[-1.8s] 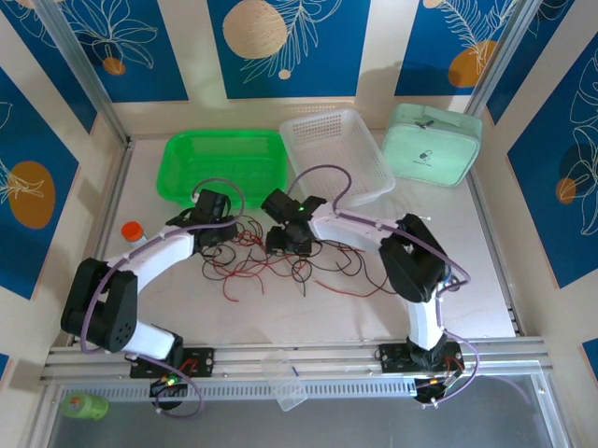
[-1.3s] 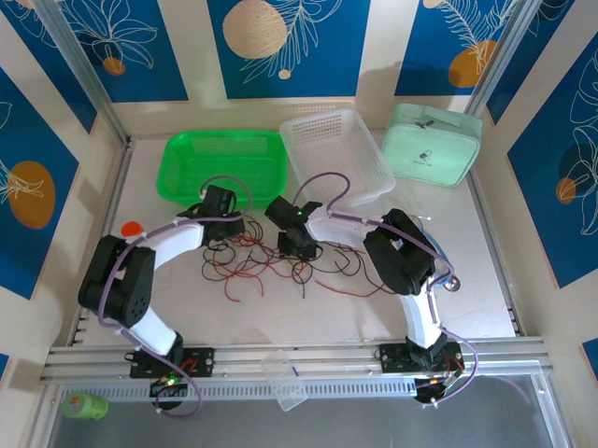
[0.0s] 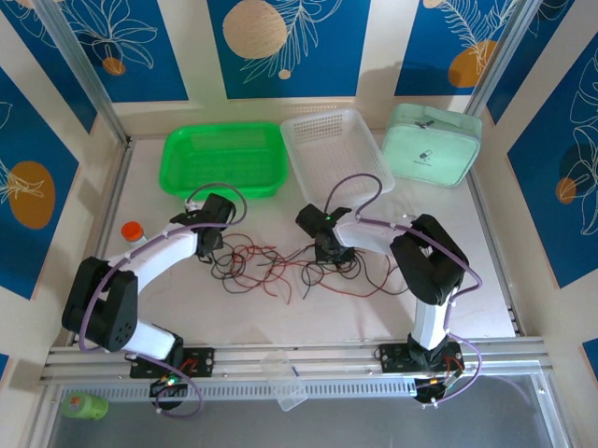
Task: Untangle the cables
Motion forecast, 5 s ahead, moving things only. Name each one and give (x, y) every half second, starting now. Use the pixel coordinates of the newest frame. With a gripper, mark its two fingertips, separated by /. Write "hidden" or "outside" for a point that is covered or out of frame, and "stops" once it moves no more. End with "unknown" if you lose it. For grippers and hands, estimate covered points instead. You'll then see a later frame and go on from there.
red cable: (275, 268) (291, 268) (291, 268) (291, 268) (293, 263) (299, 254) (316, 233) (341, 205) (367, 183) (360, 169) (339, 157)
red cable: (249, 252) (263, 251) stops
red cable: (255, 271) (265, 269) stops
black cable: (233, 271) (249, 274) stops
black cable: (229, 260) (243, 262) stops
robot's left gripper: (195, 240)/(199, 240) (187, 239)/(200, 237) (219, 251)/(238, 251) (237, 264)/(254, 264) (231, 267)/(240, 266) (234, 265)/(239, 265) (234, 266)/(239, 265) (234, 265)/(238, 265) (231, 265)/(241, 265) (242, 228)/(273, 238) (255, 237)/(284, 254)
robot's right gripper: (339, 257)/(339, 257) (347, 254)/(354, 254) (311, 267)/(330, 259) (297, 292)/(306, 284) (300, 278)/(300, 278) (309, 243)/(309, 243) (342, 204)/(342, 204) (375, 170)/(376, 170) (399, 128)/(400, 128) (367, 146)/(367, 146) (350, 135)/(350, 135)

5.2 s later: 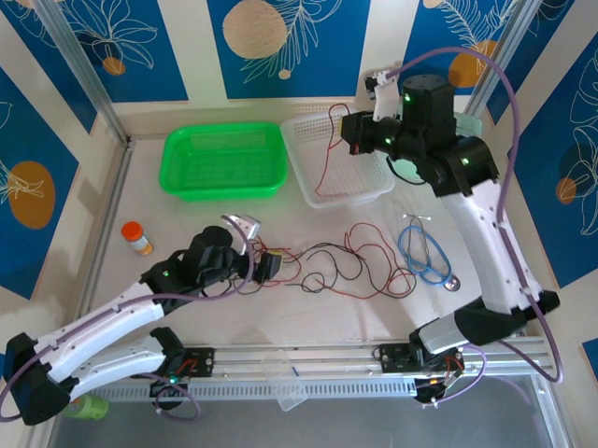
red cable: (332, 152) (338, 151) (335, 179) stops
red cable: (263, 249) (263, 249) (263, 249) (263, 248) (263, 246) (263, 245) (256, 242) (249, 239) (244, 232) (238, 215) (233, 191)
robot's left gripper: (249, 238)/(279, 254) (222, 242)/(255, 252) (201, 259)/(233, 258) (219, 253)/(235, 250) (233, 244)/(246, 242) (242, 234)/(242, 234) (237, 221)/(237, 221) (233, 229)/(233, 229) (230, 224)/(230, 224) (217, 201)/(217, 201) (197, 166)/(197, 166)
robot's right gripper: (343, 122)/(344, 122) (335, 126)/(336, 126) (323, 159)/(338, 160) (331, 159)/(351, 160) (339, 197)/(358, 198) (317, 237)/(333, 237) (290, 245)/(306, 245) (261, 238)/(268, 235) (265, 235)/(266, 235) (291, 249)/(292, 249) (294, 254)/(295, 254)

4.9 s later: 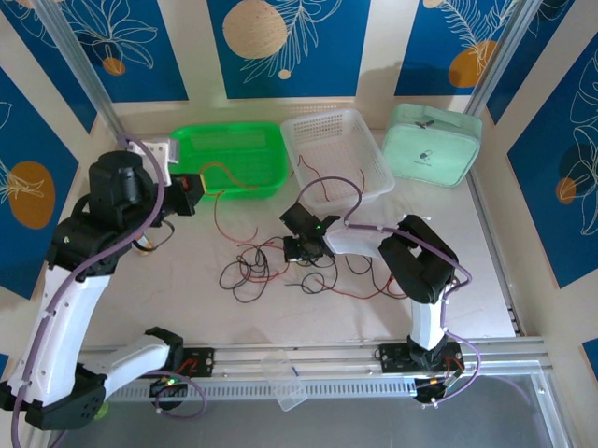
red cable: (227, 199) (257, 160) (294, 141) (333, 154) (338, 173) (338, 169) stops
black cable: (313, 277) (313, 277) (313, 277) (313, 277) (313, 277) (313, 277) (313, 277) (312, 266) (316, 248) (319, 226) (319, 211)
robot's left gripper: (201, 178)/(201, 178) (217, 139)/(217, 139) (270, 107)/(270, 107) (326, 135)/(326, 135) (326, 155)/(346, 163) (293, 128)/(326, 144) (248, 173)/(284, 186) (228, 191)/(265, 201) (247, 221)/(274, 232) (262, 247)/(284, 265) (299, 235)/(319, 264)
robot's right gripper: (295, 253)/(295, 253) (289, 259)/(313, 255) (322, 246)/(352, 243) (353, 259)/(384, 260) (356, 261)/(383, 263) (337, 270)/(357, 270) (317, 279)/(331, 278) (320, 270)/(320, 270) (328, 236)/(328, 236) (342, 217)/(342, 217) (332, 209)/(332, 209)

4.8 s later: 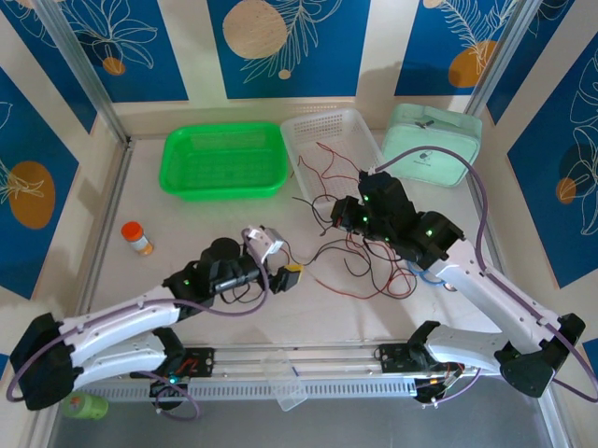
black cable: (320, 212) (318, 210) (316, 212) (314, 219) (303, 226) (292, 222) (279, 215) (247, 191) (237, 158) (233, 154) (228, 167)
robot's left gripper: (280, 241)/(301, 265) (305, 221)/(329, 248) (316, 214)/(316, 214) (284, 211)/(285, 211) (270, 219)/(271, 220) (255, 219)/(256, 220) (249, 217)/(249, 217) (232, 183)/(232, 184) (213, 135)/(214, 135) (203, 139)/(203, 139) (202, 155)/(219, 165)
robot's right gripper: (336, 210)/(336, 210) (331, 209)/(331, 209) (337, 211)/(338, 211) (345, 224)/(345, 224) (339, 235)/(339, 235) (350, 210)/(350, 210) (348, 194)/(348, 193) (343, 210)/(378, 198) (340, 243)/(373, 232) (340, 253)/(372, 246) (337, 258)/(368, 255)

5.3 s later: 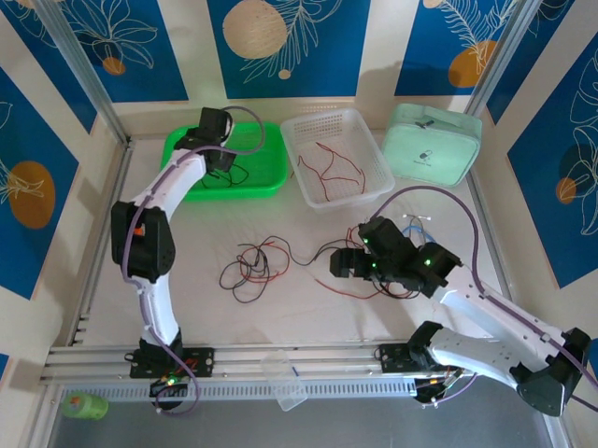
red cable: (360, 273) (360, 273) (360, 273) (360, 272) (348, 266) (336, 261) (338, 259) (338, 262) (340, 263) (341, 264) (334, 265)
black cable: (301, 252) (301, 252) (300, 251) (298, 242) (290, 211) (282, 189) (278, 162) (278, 161) (280, 159) (285, 144) (269, 126)
black cable: (253, 263) (253, 263) (253, 263) (254, 260) (266, 238) (277, 227) stops
robot's left gripper: (193, 144)/(221, 157) (165, 158)/(204, 160) (170, 214)/(206, 214) (173, 223)/(208, 222) (188, 228)/(219, 230) (205, 223)/(232, 227) (254, 240)/(276, 256) (283, 218)/(303, 242) (303, 225)/(317, 245) (312, 225)/(312, 225) (286, 255)/(286, 255)
robot's right gripper: (338, 263)/(368, 264) (307, 261)/(332, 258) (289, 253)/(303, 250) (295, 244)/(295, 244) (284, 186)/(285, 186) (279, 166)/(280, 166) (278, 139)/(279, 139) (279, 135)/(280, 135) (285, 133)/(285, 133) (294, 129)/(294, 129) (280, 73)/(281, 73)

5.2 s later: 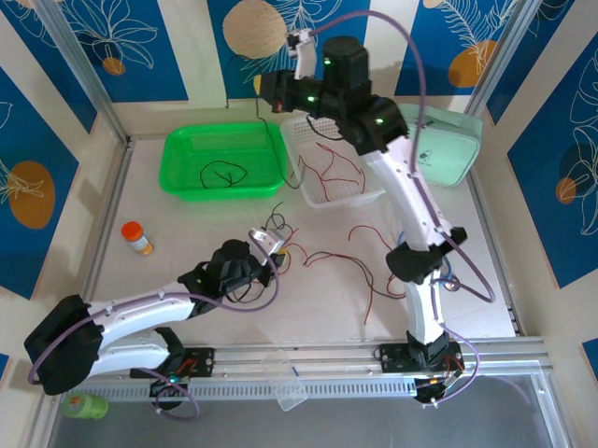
red cable: (331, 266) (326, 264) (324, 263) (303, 251) (293, 242) (289, 237) (285, 233) (282, 225) (278, 217) (289, 220) (306, 154)
black cable: (260, 119) (235, 128) (243, 163) (241, 172) stops
robot's left gripper: (284, 250)/(284, 250) (279, 253)/(279, 253) (273, 251)/(273, 251) (270, 220)/(270, 221) (265, 207)/(265, 207) (263, 200)/(263, 200) (266, 188)/(266, 188) (261, 185)/(262, 186) (236, 149)/(237, 149) (259, 148)/(260, 148) (305, 102)/(305, 102)
robot's right gripper: (257, 82)/(257, 82) (230, 103)/(230, 103) (243, 149)/(243, 149) (242, 165)/(260, 161) (258, 155)/(283, 148) (307, 217)/(331, 200) (290, 261)/(306, 236) (282, 230)/(287, 224) (301, 245)/(302, 245) (310, 260)/(318, 255) (329, 260)/(351, 249)

